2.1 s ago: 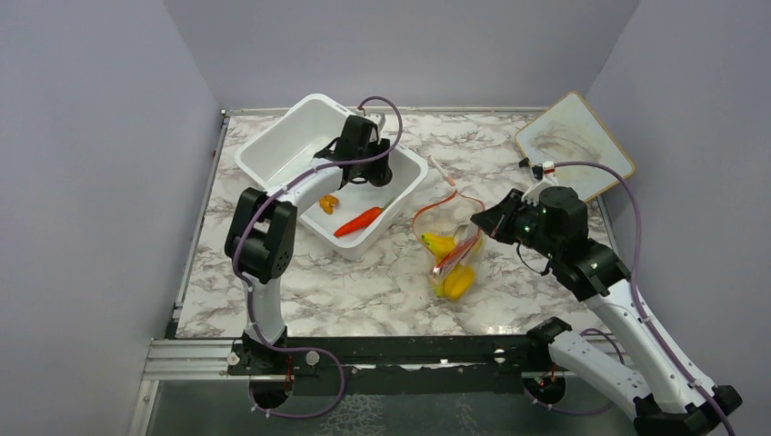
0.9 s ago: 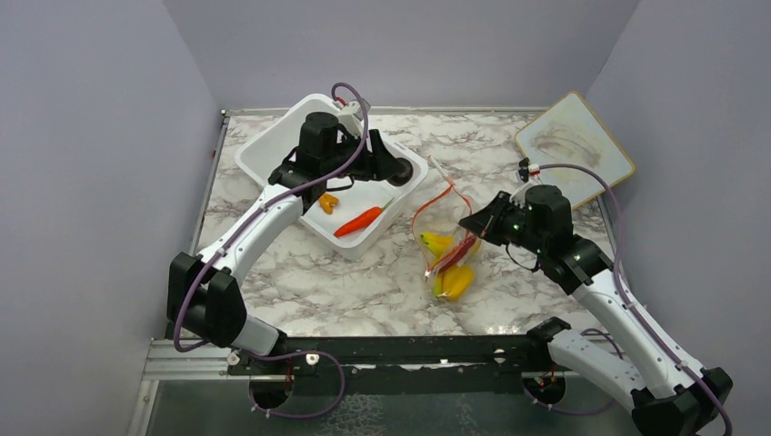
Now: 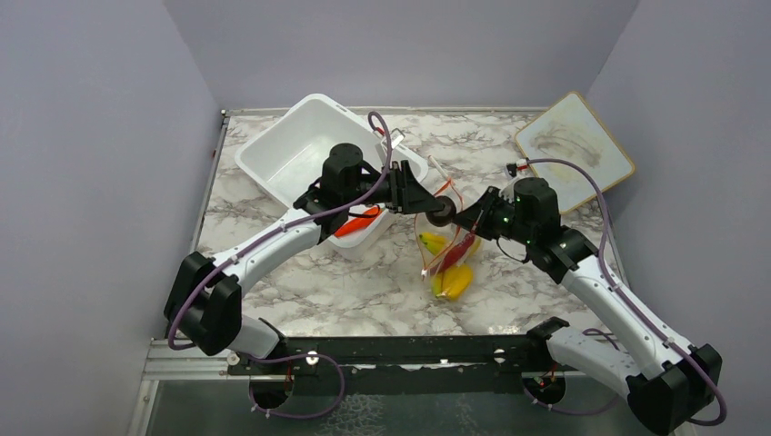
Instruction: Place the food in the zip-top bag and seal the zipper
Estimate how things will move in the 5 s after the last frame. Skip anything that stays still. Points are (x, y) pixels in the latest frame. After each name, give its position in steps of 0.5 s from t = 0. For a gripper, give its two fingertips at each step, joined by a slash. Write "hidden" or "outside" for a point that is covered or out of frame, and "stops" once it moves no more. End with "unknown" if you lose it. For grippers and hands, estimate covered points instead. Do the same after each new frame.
white plastic bin: (331, 173) (331, 173) (331, 173) (331, 173) (331, 173) (331, 173) (331, 173) (334, 174) (359, 176) stops
dark round plum: (441, 211) (435, 228) (443, 230) (447, 231) (447, 231) (447, 231) (447, 230) (447, 230) (448, 233) (449, 232) (454, 234)
small knobbly orange food piece: hidden hidden hidden (328, 204) (328, 204) (328, 204) (328, 204) (329, 203) (343, 194) stops
yellow bell pepper: (457, 282) (457, 282) (457, 282) (457, 282) (457, 282) (457, 282) (457, 282) (458, 281) (466, 278) (472, 272) (477, 273)
reddish-purple sweet potato: (455, 254) (455, 254) (455, 254) (455, 254) (455, 254) (455, 254) (455, 254) (456, 254) (460, 250) (465, 244) (470, 244)
robot's left gripper: (434, 202)/(442, 204) (430, 206)/(441, 208) (427, 191)/(443, 195) (381, 179)/(404, 180) (316, 194)/(343, 185) (301, 211)/(322, 202) (293, 211)/(315, 201) (298, 219)/(312, 214) (303, 199)/(309, 198) (288, 195)/(306, 194) (301, 162)/(326, 157)
robot's right gripper: (452, 218)/(453, 218) (454, 216)/(455, 217) (455, 217)/(456, 218) (458, 219)/(459, 220) (461, 223)/(462, 223) (462, 224)/(463, 224) (459, 226)/(460, 226) (459, 225)/(460, 225) (468, 209)/(469, 210) (469, 207)/(470, 207) (480, 212)/(481, 212)

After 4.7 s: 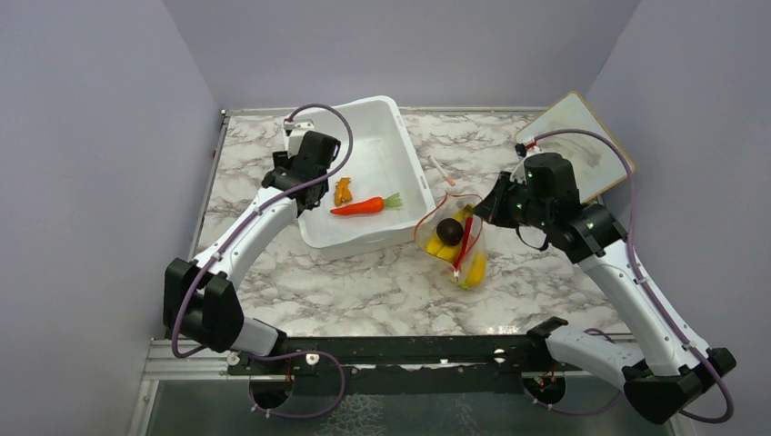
clear zip-top bag with red zipper: (454, 238) (459, 243) (465, 251) (465, 251) (465, 251) (465, 251) (465, 250) (466, 249) (465, 248) stops
dark round plum: (449, 231) (458, 236) (463, 243) (463, 243) (463, 243) (463, 243) (463, 243) (463, 242) (462, 241) stops
small knobbly orange food piece: (342, 191) (342, 191) (342, 194) (343, 195) (344, 191) (346, 181) (364, 175) (406, 175) (435, 185) (446, 210) (457, 236)
yellow bell pepper: (475, 270) (478, 276) (487, 283) (487, 283) (487, 283) (487, 283) (486, 283) (486, 283) (484, 283) (480, 283) (476, 283)
reddish-purple sweet potato: (466, 241) (472, 247) (478, 253) (478, 253) (478, 253) (478, 253) (478, 253) (478, 254) (477, 255) (474, 256) (471, 258)
yellow bananas: (446, 242) (453, 245) (458, 253) (458, 253) (458, 253) (458, 253) (458, 253) (458, 253) (457, 252) (454, 249) (452, 247)
robot's left gripper: (287, 184)/(310, 181) (313, 160)/(339, 156) (330, 187)/(353, 185) (331, 188)/(353, 185) (337, 189)/(347, 188) (338, 180)/(348, 179) (350, 159)/(360, 157) (393, 157)/(401, 154) (449, 182)/(455, 180) (454, 205)/(460, 202) (454, 213)/(466, 208)

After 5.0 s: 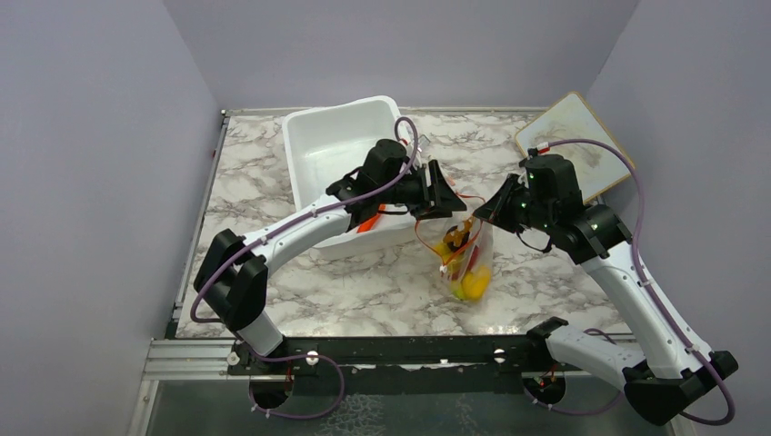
clear zip-top bag with red zipper: (459, 247) (459, 248) (460, 249) (459, 247) (458, 243) (458, 243) (457, 242) (459, 252) (458, 262) stops
dark round plum: (458, 238) (459, 239) (460, 241) (459, 239) (458, 236) (458, 236) (457, 234) (459, 245) (458, 253) stops
small knobbly orange food piece: (457, 236) (455, 251) (455, 262) (456, 262) (454, 259) (454, 258) (453, 257) (456, 269) (454, 279) stops
orange carrot with green top: (375, 210) (375, 210) (375, 210) (375, 210) (375, 210) (374, 209) (371, 205) (376, 177) (397, 164) (424, 181) (449, 212)
yellow bell pepper: (476, 283) (476, 284) (478, 285) (480, 282) (478, 278) (478, 278) (477, 276) (480, 288) (479, 297) (476, 301) (473, 303)
reddish-purple sweet potato: (471, 258) (472, 259) (473, 260) (474, 258) (472, 254) (472, 254) (471, 252) (474, 263) (472, 272) (471, 276) (470, 279)
yellow bananas: (452, 247) (452, 248) (454, 249) (454, 247) (453, 243) (453, 243) (452, 241) (452, 252) (450, 261) stops
robot's left gripper: (454, 213)/(466, 207) (453, 206)/(468, 203) (427, 193)/(446, 195) (360, 187)/(389, 192) (357, 207)/(382, 216) (364, 216)/(376, 220) (371, 202)/(381, 206) (373, 173)/(384, 175) (395, 163)/(405, 165) (440, 191)/(446, 194) (451, 222)/(457, 225)
robot's right gripper: (476, 212)/(477, 213) (476, 212)/(477, 213) (481, 219)/(483, 219) (484, 216)/(485, 216) (479, 209)/(480, 210) (480, 209)/(481, 209) (482, 208)/(483, 208) (483, 222)/(484, 222) (475, 234)/(476, 234) (479, 246)/(479, 247) (476, 241)/(477, 242)

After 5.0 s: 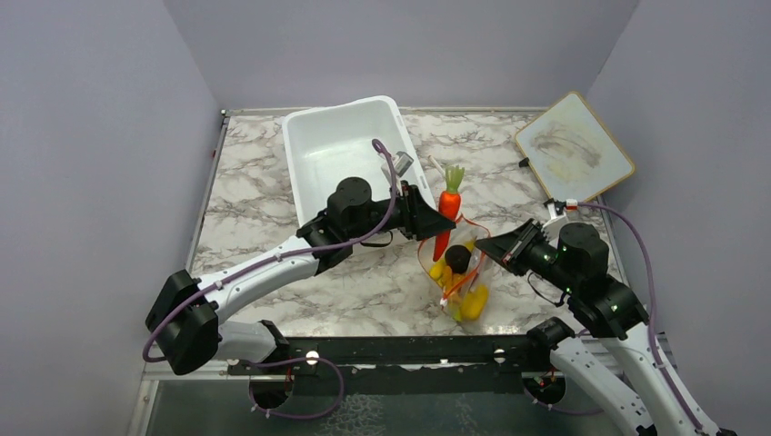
dark round plum: (458, 259) (459, 260) (461, 263) hidden hidden hidden hidden hidden (470, 253) stops
orange carrot with green top: (448, 211) (461, 235) (461, 250) (458, 260) (460, 262) (458, 266) (458, 269) (460, 261) (463, 254) stops
yellow bananas: (449, 267) (451, 267) (455, 267) hidden hidden hidden hidden hidden (465, 261) stops
robot's left gripper: (449, 219)/(455, 223) (460, 247)/(466, 253) (458, 258)/(465, 266) (453, 258)/(465, 270) (457, 257)/(465, 264) (452, 261)/(461, 266) (450, 258)/(467, 267) (444, 237)/(467, 256) (436, 250)/(448, 263) (436, 268)/(443, 277) (445, 275)/(450, 282)
robot's right gripper: (476, 242)/(477, 242) (476, 239)/(477, 240) (480, 237)/(481, 238) (481, 237)/(481, 238) (481, 238)/(482, 239) (481, 239)/(481, 239) (480, 239)/(481, 239) (485, 236)/(485, 236) (491, 231)/(491, 232) stops

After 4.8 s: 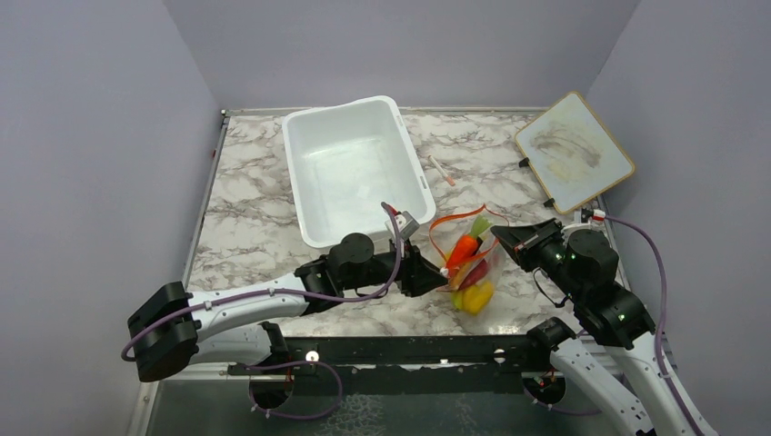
clear zip-top bag with red zipper: (467, 260) (468, 261) (469, 261) (470, 260) (474, 259) (469, 264) (462, 271) (461, 275) (461, 279) (460, 283) (461, 290)
small knobbly orange food piece: (461, 276) (461, 277) (461, 278) (461, 277) (464, 276) (461, 281) (454, 285) (453, 287) (454, 289) (454, 291) (449, 296)
orange carrot with green top: (465, 248) (466, 249) (466, 249) (465, 249) (468, 250) (464, 258) (461, 265) (460, 270) (459, 274) (458, 277) (454, 285)
yellow bell pepper: (477, 297) (475, 300) (473, 302) (472, 301) (472, 301) (463, 306) (450, 308) (448, 310) (448, 312) (448, 313) (436, 316)
reddish-purple sweet potato: (475, 275) (474, 276) (474, 277) (473, 276) (477, 277) (474, 283) (468, 287) (468, 289) (468, 290) (468, 292) (463, 299)
robot's left gripper: (442, 272)/(448, 280) (449, 280)/(449, 281) (445, 279)/(445, 279) (444, 278)/(444, 278) (445, 274)/(445, 274) (436, 271)/(436, 271) (438, 265)/(438, 265) (439, 269)/(439, 269) stops
robot's right gripper: (494, 226)/(495, 227) (494, 227)/(495, 228) (494, 227)/(495, 229) (495, 219)/(507, 226) (501, 225)/(517, 211) (479, 253)/(485, 234) (463, 256)/(465, 237) (454, 266)/(454, 247) (444, 269)/(442, 253) (440, 268)/(439, 266) (449, 267)/(449, 265)

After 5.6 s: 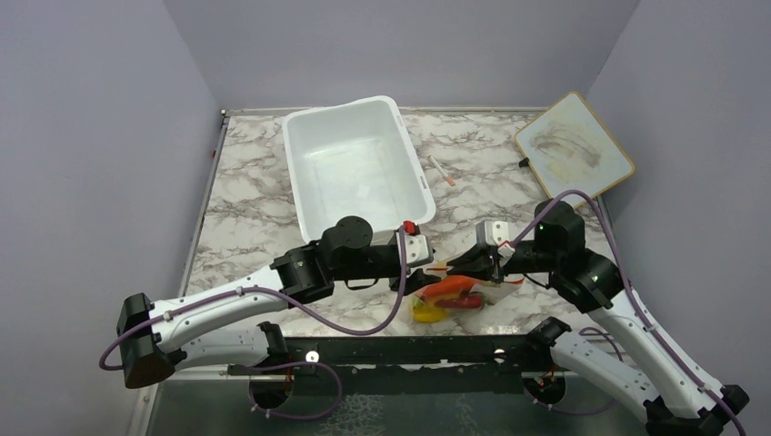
clear zip-top bag with red zipper: (458, 293) (458, 293) (452, 290) (447, 287) (441, 284) (438, 283) (437, 282) (457, 288) (483, 284) (481, 267) (480, 250)
orange carrot with green top: (452, 287) (452, 287) (444, 284) (436, 282) (428, 279) (424, 277) (417, 278) (438, 283) (472, 279) (473, 261) (473, 242)
yellow bell pepper: (429, 313) (429, 313) (420, 308) (411, 304) (402, 299) (399, 296) (399, 296) (423, 305) (453, 306) (452, 294) (452, 282)
reddish-purple sweet potato: (459, 302) (459, 302) (448, 302) (437, 301) (425, 300) (421, 296) (422, 296) (448, 304) (480, 301) (476, 282) (472, 263)
yellow bananas: (452, 272) (452, 272) (446, 271) (440, 270) (434, 269) (431, 267) (430, 267) (456, 274) (489, 278) (493, 278) (497, 278)
robot's left gripper: (437, 255)/(442, 279) (445, 271)/(445, 271) (434, 268)/(434, 268) (413, 257)/(413, 257) (398, 251)/(398, 251) (385, 243)/(385, 244) (385, 247)/(385, 247) (418, 261)/(418, 261) (467, 249)/(468, 250) (461, 201)/(475, 217) (408, 178)/(432, 192)
robot's right gripper: (446, 269)/(446, 266) (447, 270)/(447, 268) (450, 268)/(450, 266) (462, 264)/(462, 261) (468, 262)/(468, 259) (496, 265)/(496, 263) (503, 267)/(504, 265) (521, 263)/(522, 261) (540, 248)/(542, 246) (524, 224)/(525, 222) (532, 215)/(533, 213)

